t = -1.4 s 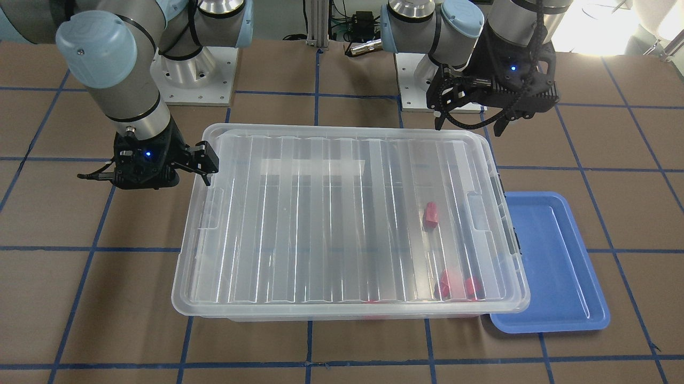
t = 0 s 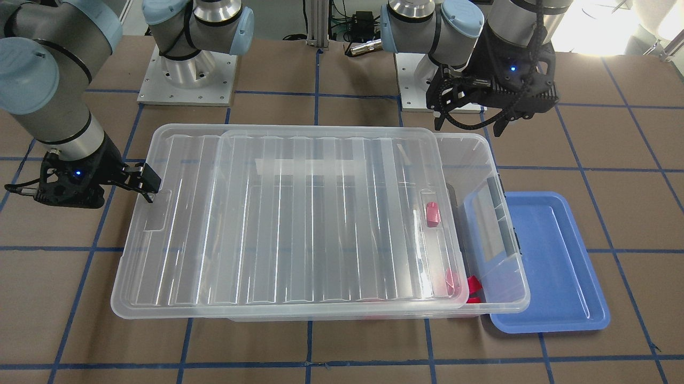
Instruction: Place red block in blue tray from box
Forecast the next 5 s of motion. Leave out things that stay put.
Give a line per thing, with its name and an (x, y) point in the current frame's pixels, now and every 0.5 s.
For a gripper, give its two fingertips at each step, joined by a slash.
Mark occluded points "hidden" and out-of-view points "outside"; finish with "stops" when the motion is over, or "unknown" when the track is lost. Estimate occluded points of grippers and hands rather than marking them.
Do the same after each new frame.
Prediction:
clear plastic box lid: (292, 218) (273, 218) (255, 218) (239, 218) stops
robot's left gripper: (492, 133)/(439, 128) (492, 134)/(438, 128) (492, 133)/(438, 127) (491, 135)/(438, 128) (485, 154)/(434, 148) (474, 196)/(429, 189) (466, 206)/(425, 201) (461, 212)/(422, 210) (456, 208)/(419, 208) (447, 209)/(411, 208) (445, 213)/(411, 211)
robot's right gripper: (151, 197)/(105, 195) (129, 196)/(82, 191) (111, 195)/(63, 190) (101, 193)/(54, 187) (98, 191)/(50, 185) (101, 162)/(47, 157) (169, 133)/(111, 131) (195, 134)/(139, 132) stops

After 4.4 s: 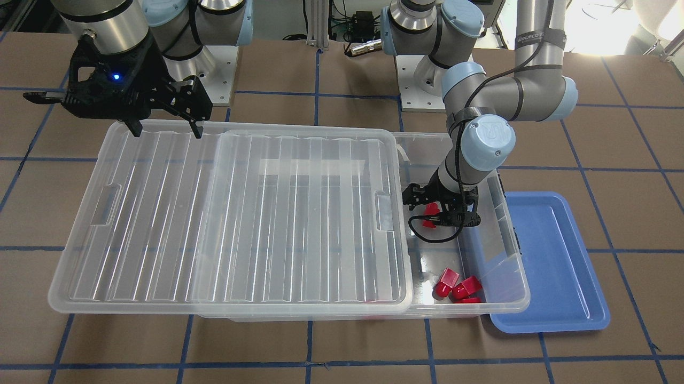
clear plastic box lid: (238, 218) (238, 218) (238, 218) (238, 218) (238, 218) (238, 218) (240, 218) (243, 218) (249, 218) (285, 218) (322, 218)
red block: (431, 214) (431, 214) (431, 214) (445, 214) (478, 214) (550, 217) (566, 227) (549, 239) (533, 251) stops
robot's left gripper: (447, 207)/(412, 207) (446, 212)/(411, 210) (442, 214)/(413, 213) (439, 219)/(425, 219) (469, 204)/(453, 204) (552, 209)/(536, 207) (570, 228)/(557, 226) (547, 242)/(534, 240) (561, 246)/(534, 242) (591, 224)/(550, 219) (554, 189)/(505, 182)
robot's right gripper: (197, 134)/(142, 132) (196, 134)/(140, 132) (196, 134)/(140, 132) (195, 135)/(140, 133) (177, 142)/(121, 140) (70, 151)/(13, 152) (55, 164)/(3, 164) (76, 189)/(29, 188) (96, 194)/(49, 194) (134, 197)/(87, 199) (174, 197)/(128, 200)

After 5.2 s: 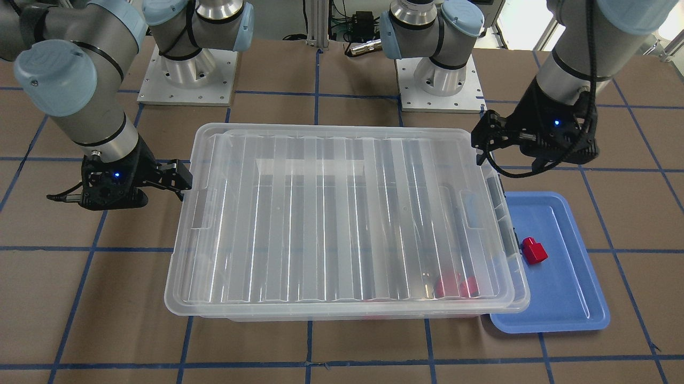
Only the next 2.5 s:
robot's left gripper: (530, 171)/(480, 163) (490, 150)/(439, 141) (490, 140)/(438, 132) stops
robot's right gripper: (181, 196)/(134, 199) (171, 191)/(120, 194) (195, 146)/(137, 148) (201, 133)/(143, 136) stops

